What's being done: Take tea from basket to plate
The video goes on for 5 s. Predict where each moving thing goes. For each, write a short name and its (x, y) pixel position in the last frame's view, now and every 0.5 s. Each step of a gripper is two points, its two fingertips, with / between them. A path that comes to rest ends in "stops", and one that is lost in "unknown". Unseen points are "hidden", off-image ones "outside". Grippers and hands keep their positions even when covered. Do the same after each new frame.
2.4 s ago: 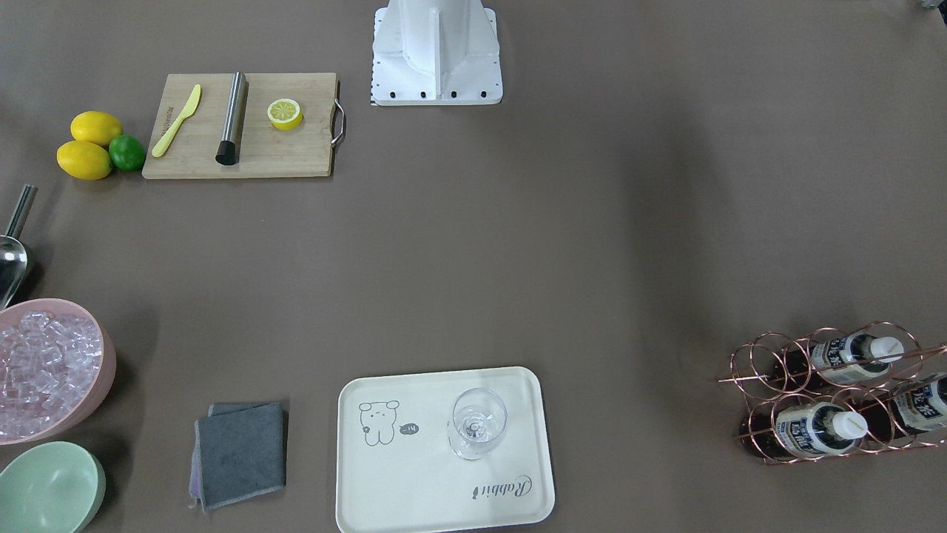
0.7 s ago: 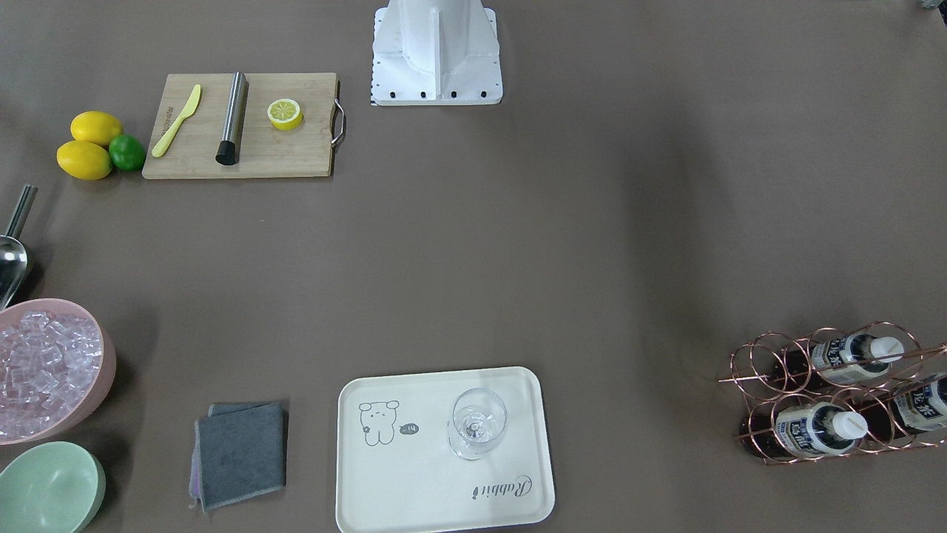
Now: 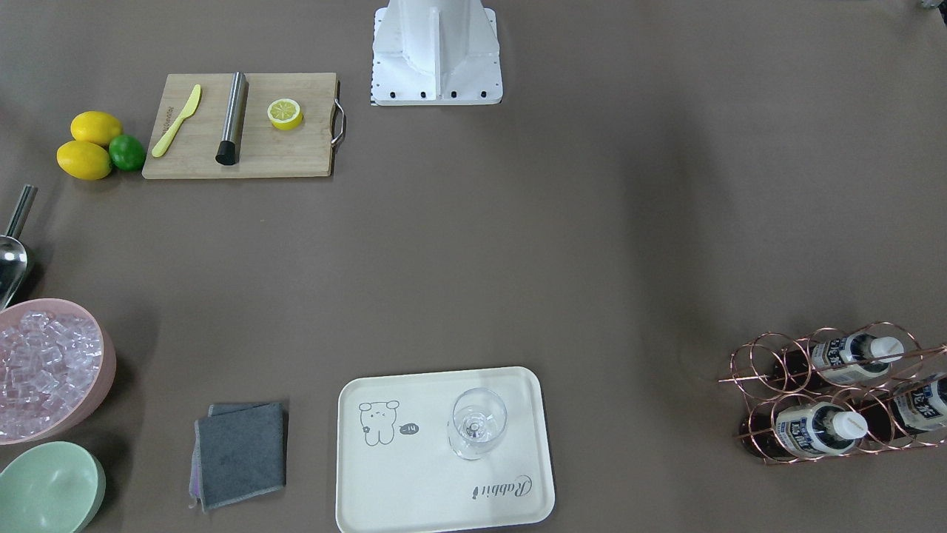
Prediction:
copper wire basket: (838, 392) (838, 392) (838, 392) (838, 392) (838, 392) (838, 392) (838, 392) (838, 392) (839, 387) (842, 372) (845, 357)
white-capped tea bottle: (803, 431) (803, 431) (803, 431) (803, 431) (803, 431) (803, 431) (803, 431) (803, 431) (805, 426) (809, 410) (813, 394)
white-capped tea bottle: (838, 361) (838, 361) (838, 361) (838, 361) (838, 361) (838, 361) (838, 361) (838, 361) (840, 355) (846, 337) (852, 319)
white-capped tea bottle: (910, 409) (910, 409) (910, 409) (910, 409) (910, 409) (910, 409) (910, 409) (910, 409) (913, 405) (921, 394) (930, 384)
robot's left gripper: outside outside outside outside outside outside outside outside outside/(944, 308) outside outside

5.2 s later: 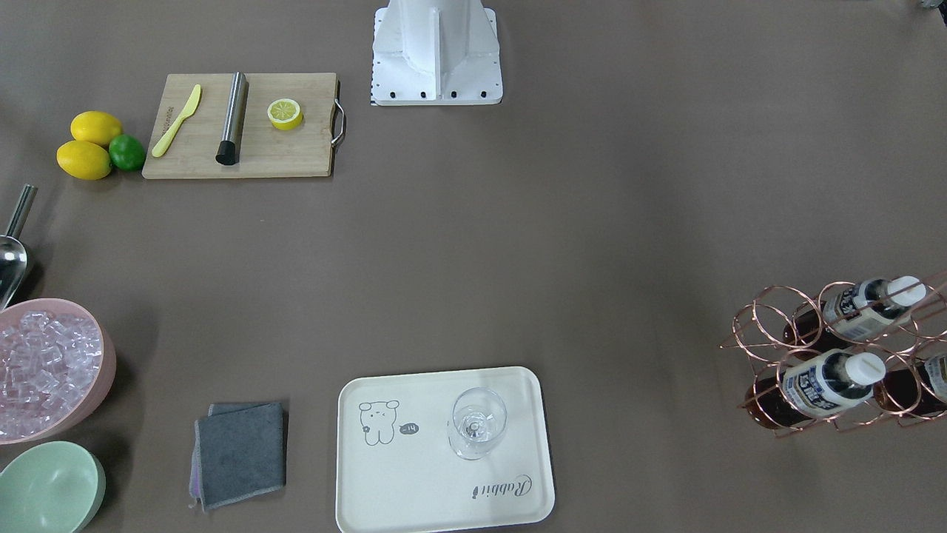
copper wire basket: (846, 352) (774, 293) (702, 234) (632, 180) (586, 177) (540, 174) (497, 174) (462, 187) (460, 199) (473, 206) (473, 206)
white-capped tea bottle: (814, 389) (734, 331) (655, 272) (579, 219) (535, 214) (491, 210) (449, 208) (415, 220) (412, 228) (424, 231) (424, 232)
white-capped tea bottle: (854, 314) (778, 259) (702, 205) (629, 155) (585, 152) (541, 149) (498, 149) (464, 160) (457, 170) (466, 178) (466, 178)
white-capped tea bottle: (932, 381) (855, 321) (778, 262) (703, 208) (656, 205) (608, 201) (564, 200) (530, 208) (525, 209) (536, 205) (536, 203)
robot's left gripper: outside outside/(937, 166) (817, 142)/(807, 126) (677, 129)/(670, 113) (607, 111)/(601, 95) (538, 122)/(534, 106) (493, 120)/(488, 105) (476, 124)/(472, 109) (468, 137)/(464, 122) stops
robot's right gripper: outside outside outside outside (10, 208)/outside (190, 207)/(133, 196) (273, 204)/(219, 192) (340, 214)/(286, 197) (383, 213)/(328, 196) (401, 220)/(347, 203) (428, 208)/(375, 196)

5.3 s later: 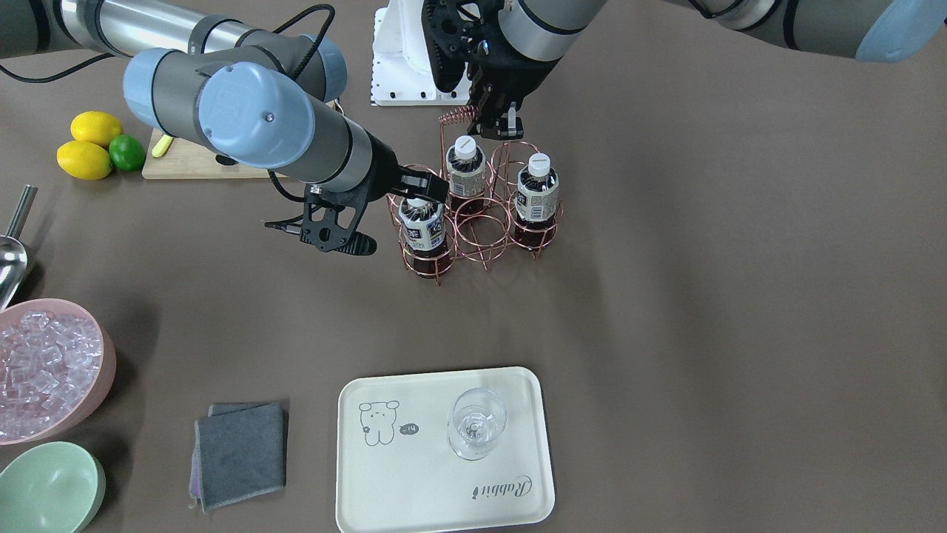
copper wire basket: (473, 206) (473, 207) (473, 207) (470, 206) (467, 205) (487, 200) (513, 195) (569, 204) (669, 234) (770, 263) (822, 288)
white-capped tea bottle: (423, 232) (422, 234) (419, 237) (401, 245) (383, 253) (374, 306) (368, 374) (366, 417) (370, 422) (374, 428) (377, 433)
white-capped tea bottle: (466, 178) (467, 178) (467, 179) (464, 180) (461, 180) (482, 175) (510, 167) (565, 173) (662, 200) (759, 226) (812, 251)
white-capped tea bottle: (536, 201) (536, 211) (536, 219) (532, 216) (528, 212) (551, 206) (583, 198) (643, 204) (747, 230) (852, 256) (904, 285)
robot's left gripper: (467, 140)/(463, 125) (468, 140)/(464, 125) (468, 140)/(464, 125) (468, 140)/(464, 124) (469, 134)/(465, 118) (487, 126)/(483, 110) (562, 104)/(556, 88) (644, 105)/(636, 90) (764, 115)/(754, 99) (902, 148)/(889, 133) (945, 180)/(930, 164)
robot's right gripper: (440, 197)/(390, 187) (432, 193)/(407, 188) (426, 194)/(406, 190) (385, 187)/(364, 182) (372, 208)/(350, 200) (379, 292)/(356, 284) (366, 358)/(341, 354) (351, 389)/(325, 389) (367, 386)/(341, 388) stops

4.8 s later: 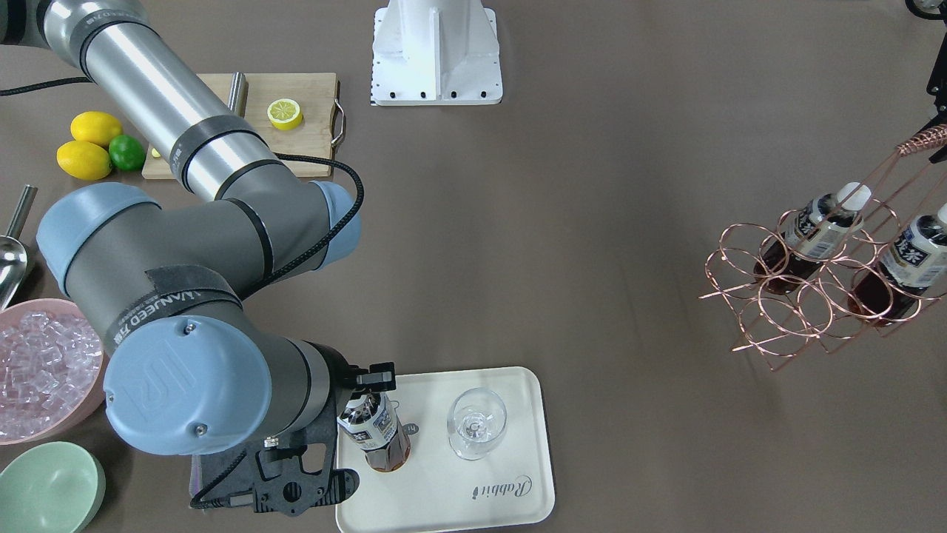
copper wire basket: (821, 278) (823, 299) (824, 320) (826, 340) (824, 348) (822, 356) stops
white-capped tea bottle: (809, 240) (815, 264) (821, 288) (826, 310) (825, 318) (824, 325) (821, 331) (814, 327) stops
white-capped tea bottle: (906, 269) (903, 301) (900, 332) (898, 361) (899, 370) (900, 380) (900, 387) (895, 381) stops
robot's left gripper: (934, 159)/(919, 143) outside/(943, 193) outside outside outside outside outside outside outside outside outside
robot's right gripper: (371, 384)/(345, 387) (372, 383)/(346, 387) (379, 382)/(340, 388) (380, 380)/(335, 388) (299, 348)/(238, 358) (99, 238)/(21, 253) outside outside outside outside outside

